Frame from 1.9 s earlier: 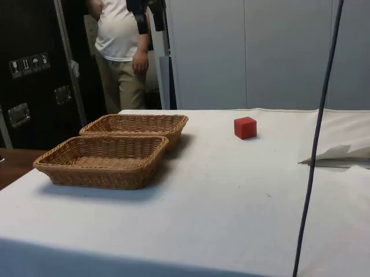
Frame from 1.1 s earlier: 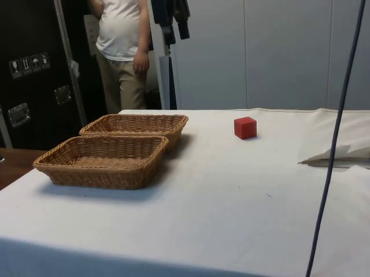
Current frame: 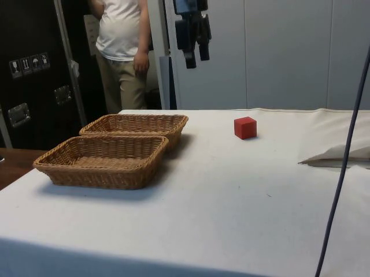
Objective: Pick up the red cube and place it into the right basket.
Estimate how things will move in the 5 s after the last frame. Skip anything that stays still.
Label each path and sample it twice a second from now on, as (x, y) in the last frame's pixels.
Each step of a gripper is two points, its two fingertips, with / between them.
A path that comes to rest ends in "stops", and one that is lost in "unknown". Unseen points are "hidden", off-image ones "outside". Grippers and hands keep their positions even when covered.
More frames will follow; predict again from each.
black robot gripper: (191, 67)/(205, 59) (200, 77)/(214, 69) (204, 82)/(219, 74) (209, 87)/(225, 79) (208, 85)/(225, 79) (211, 90)/(230, 85) (214, 99)/(235, 93) (222, 102)/(243, 95) (230, 104)/(251, 98) (234, 106)/(256, 99) (234, 116)/(258, 107)

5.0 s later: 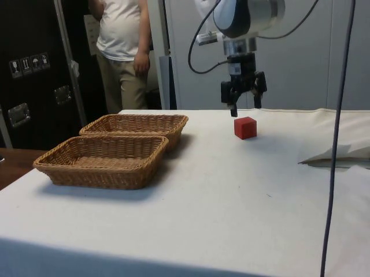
red cube: (245, 128) (245, 128) (245, 128) (245, 128) (245, 127) (242, 120) (231, 108) (220, 100) (206, 94) (191, 92) (176, 92)
black robot gripper: (234, 116)/(258, 107) (233, 121)/(258, 112) (233, 125)/(258, 117) (234, 128)/(257, 121) (236, 128)/(255, 121) (233, 121)/(248, 112) (223, 109)/(238, 100) (211, 101)/(226, 92) (198, 95)/(212, 87) (182, 93)/(197, 85) (166, 92)/(181, 84)

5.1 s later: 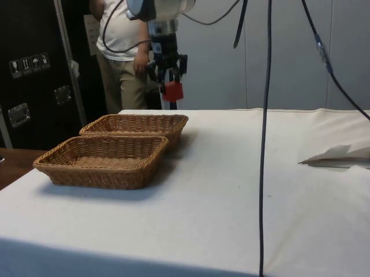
red cube: (172, 92) (156, 93) (142, 98) (135, 111) (135, 120) (134, 127) (131, 130) stops
black robot gripper: (163, 92)/(177, 84) (147, 93)/(162, 84) (132, 99)/(147, 88) (125, 113)/(140, 101) (125, 123)/(140, 110) (124, 129)/(141, 116) (117, 126)/(143, 115) (106, 113)/(133, 102) (96, 105)/(127, 95) (95, 101)/(128, 93) (98, 101)/(131, 94)

